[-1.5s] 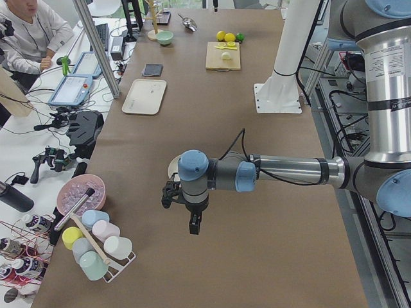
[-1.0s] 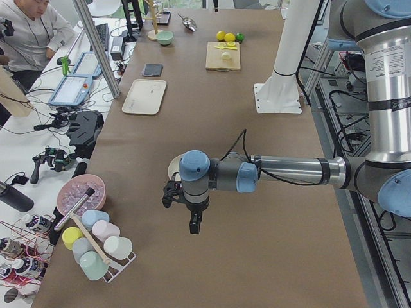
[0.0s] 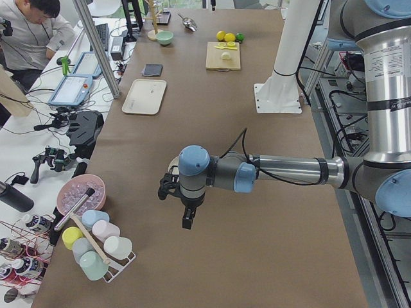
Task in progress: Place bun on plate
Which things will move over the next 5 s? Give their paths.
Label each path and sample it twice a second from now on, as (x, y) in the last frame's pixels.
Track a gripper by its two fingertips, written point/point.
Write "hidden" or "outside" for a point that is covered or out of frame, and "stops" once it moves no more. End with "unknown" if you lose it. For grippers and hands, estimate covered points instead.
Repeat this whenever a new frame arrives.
round cream plate: (188, 171) (188, 171) (188, 171) (188, 171) (188, 171) (188, 171) (189, 170) (191, 169) (190, 145) (190, 119) (192, 103)
robot's left gripper: (190, 227)/(196, 205) (172, 214)/(182, 194) (165, 210)/(176, 190) (168, 213)/(177, 194) (175, 209)/(182, 191) (179, 202)/(184, 185) (182, 197)/(186, 184) (187, 188)/(187, 187) (181, 171)/(181, 169) (183, 135)/(183, 134) (196, 112)/(195, 111)
robot's right gripper: (215, 13)/(214, 7) (206, 6)/(205, 0) (206, 3)/outside (206, 11)/(205, 6) (205, 18)/(205, 13) stops

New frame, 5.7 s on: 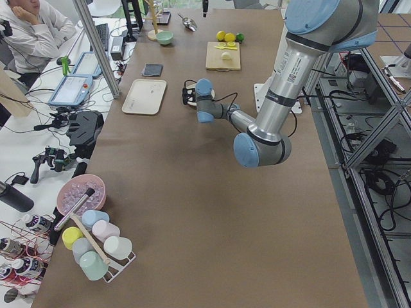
robot's left gripper: (199, 106)/(199, 103) (196, 107)/(195, 93) (183, 115)/(184, 100) (167, 146)/(173, 131) (158, 189)/(169, 171) (162, 206)/(172, 184) (164, 207)/(173, 186) (167, 210)/(176, 188) (170, 212)/(178, 190) stops
robot's right gripper: (205, 19)/(205, 14) (204, 20)/(205, 15) (204, 25)/(205, 21) (206, 38)/(208, 33) (210, 46)/(211, 40) (215, 52)/(216, 46) (221, 58)/(222, 51) (225, 59)/(226, 53) (227, 61)/(227, 54) (228, 62)/(228, 57) (225, 63)/(225, 61)

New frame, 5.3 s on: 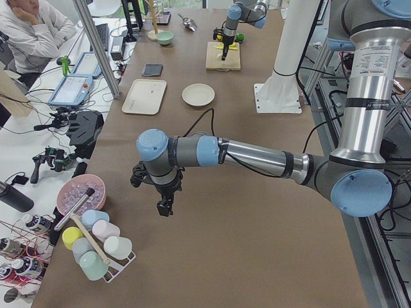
small pale bun: (222, 56) (214, 70) (206, 84) (204, 91) (203, 96) stops
robot's left gripper: (170, 213)/(179, 192) (171, 214)/(179, 192) (171, 214)/(179, 192) (171, 214)/(179, 192) (171, 213)/(180, 192) (173, 217)/(181, 195) (179, 225)/(186, 203) stops
robot's right gripper: (223, 62)/(223, 61) (217, 73)/(217, 72) (208, 89)/(208, 88) (204, 96)/(205, 91) (202, 95)/(205, 90) (192, 88)/(196, 81) (182, 67)/(186, 60) (183, 39)/(184, 32) (194, 17)/(193, 10) (210, 7)/(209, 2) (216, 8)/(216, 3)

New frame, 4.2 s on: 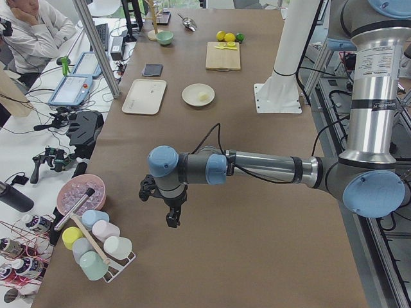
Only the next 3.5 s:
robot's right gripper: (201, 10)/(200, 4) (214, 8)/(214, 3) stops

